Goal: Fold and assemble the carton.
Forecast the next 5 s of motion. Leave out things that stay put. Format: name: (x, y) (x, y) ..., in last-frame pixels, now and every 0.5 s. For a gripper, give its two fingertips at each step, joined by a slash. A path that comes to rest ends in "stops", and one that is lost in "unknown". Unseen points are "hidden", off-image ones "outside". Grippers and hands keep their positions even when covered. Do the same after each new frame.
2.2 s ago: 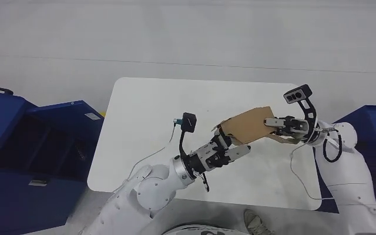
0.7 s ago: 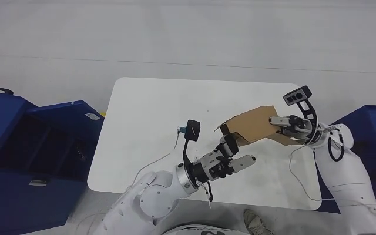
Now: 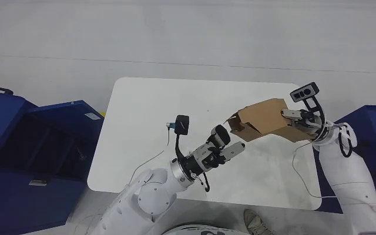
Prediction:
brown cardboard carton: (263, 120) (260, 123) (263, 123) (268, 123) (272, 124) (274, 124) (276, 124) (278, 123) (280, 123) (282, 122) (289, 120)
robot's left gripper: (227, 135)/(242, 153) (225, 137)/(236, 160) (208, 124)/(225, 146) (211, 134)/(235, 142) (211, 132)/(235, 134) (215, 135)/(237, 138) (220, 139)/(241, 143) (217, 136)/(236, 140) (215, 127)/(230, 136) (224, 128)/(247, 142) (223, 128)/(247, 134)
robot's right gripper: (279, 122)/(278, 122) (275, 125)/(275, 125) (278, 123)/(277, 123) (282, 126)/(282, 126) (291, 123)/(291, 124) (292, 123)/(291, 123) (287, 126)/(286, 127) (303, 119)/(302, 120) (305, 117)/(304, 117) (301, 118)/(300, 118) (310, 115)/(309, 116)

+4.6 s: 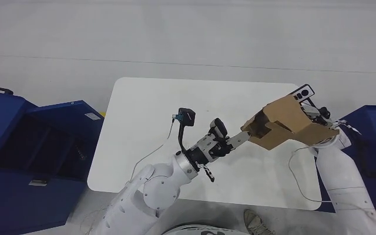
brown cardboard carton: (282, 122) (290, 120) (288, 119) (278, 116) (272, 115) (269, 117) (268, 123) (278, 116) (287, 111) (285, 117) (279, 118)
robot's left gripper: (224, 128)/(248, 141) (224, 129)/(247, 134) (227, 130)/(250, 139) (214, 128)/(235, 145) (232, 143)/(253, 191) (201, 123)/(252, 159) (206, 115)/(255, 141) (200, 112)/(253, 138) (201, 112)/(249, 135) (207, 111)/(257, 136) (212, 110)/(261, 134)
robot's right gripper: (299, 118)/(299, 119) (311, 115)/(310, 116) (309, 115)/(308, 116) (296, 115)/(295, 115) (291, 114)/(290, 114) (286, 117)/(286, 118) (285, 124)/(284, 124) (300, 114)/(299, 114) (316, 105)/(315, 106) (302, 113)/(301, 114) (296, 118)/(295, 118)

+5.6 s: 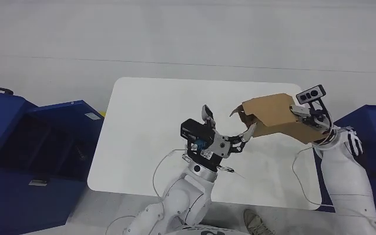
brown cardboard carton: (272, 116) (271, 118) (270, 122) (276, 117) (280, 113) (277, 117) (277, 120) (277, 124) (276, 128) (277, 129) (282, 123)
robot's left gripper: (209, 110)/(257, 131) (207, 117)/(247, 126) (209, 120)/(249, 126) (209, 116)/(249, 122) (191, 106)/(230, 110) (205, 110)/(248, 122) (214, 114)/(258, 130) (219, 115)/(263, 133) (222, 116)/(266, 133) (223, 118)/(268, 135) (210, 115)/(253, 130)
robot's right gripper: (287, 117)/(287, 117) (286, 123)/(285, 123) (282, 129)/(281, 129) (298, 118)/(297, 118) (292, 110)/(291, 111) (288, 113)/(288, 113) (289, 114)/(289, 115) (286, 117)/(286, 118) (285, 121)/(284, 121) (285, 123)/(284, 124) (294, 116)/(293, 116)

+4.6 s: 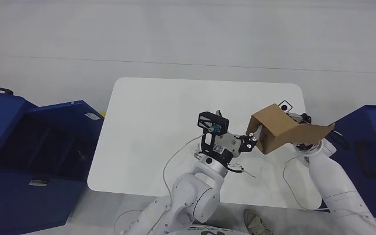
brown cardboard carton: (277, 129) (283, 122) (288, 115) (275, 112) (263, 110) (254, 114) (241, 128) (226, 131) (220, 128) stops
robot's left gripper: (221, 117)/(266, 133) (210, 117)/(254, 133) (203, 111)/(242, 127) (189, 111)/(223, 115) (180, 111)/(211, 114) (180, 111)/(211, 114) (180, 111)/(211, 114) (180, 111)/(211, 114) (180, 111)/(211, 114) (180, 111)/(211, 114) (180, 116)/(212, 118)
robot's right gripper: (285, 123)/(284, 124) (294, 115)/(294, 115) (298, 107)/(298, 108) (267, 97)/(267, 98) (255, 104)/(254, 104) (259, 106)/(258, 106) (249, 133)/(248, 133) (233, 133)/(233, 133) (243, 105)/(224, 134) (291, 80)/(256, 109) (301, 76)/(264, 104)

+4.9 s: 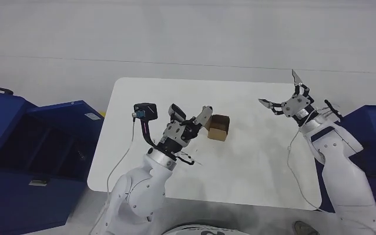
robot's left gripper: (180, 111)/(211, 114) (198, 144)/(233, 141) (198, 143)/(228, 132) (194, 149)/(224, 136) (193, 146)/(220, 131) (192, 146)/(218, 131) (191, 147)/(217, 130) (172, 138)/(195, 115) (177, 135)/(203, 117) (183, 141)/(212, 126) (186, 142)/(214, 128)
robot's right gripper: (293, 79)/(257, 108) (264, 76)/(267, 93) (240, 86)/(255, 90) (229, 110)/(253, 98) (220, 123)/(240, 106) (218, 129)/(236, 109) (214, 133)/(231, 111) (216, 126)/(233, 106) (229, 135)/(249, 117) (225, 137)/(243, 118) (228, 129)/(247, 113)

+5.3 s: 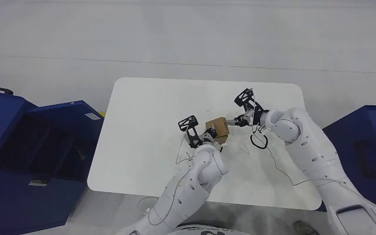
brown cardboard carton: (217, 130) (216, 131) (214, 132) (213, 133) (213, 133) (212, 133) (212, 133) (210, 133) (205, 134) stops
robot's left gripper: (186, 142)/(215, 129) (186, 144)/(214, 130) (186, 145)/(214, 132) (186, 144)/(214, 130) (187, 142)/(215, 127) (192, 139)/(226, 136) (194, 138)/(227, 141) (195, 141)/(227, 147) (192, 142)/(224, 144) (187, 140)/(218, 140) (187, 140)/(218, 141)
robot's right gripper: (224, 133)/(243, 115) (220, 136)/(239, 118) (220, 134)/(238, 116) (218, 138)/(237, 119) (217, 133)/(236, 116) (226, 128)/(231, 121) (231, 119)/(229, 125) (225, 121)/(224, 132) (213, 127)/(214, 139) (216, 120)/(216, 132) (216, 120)/(216, 132)

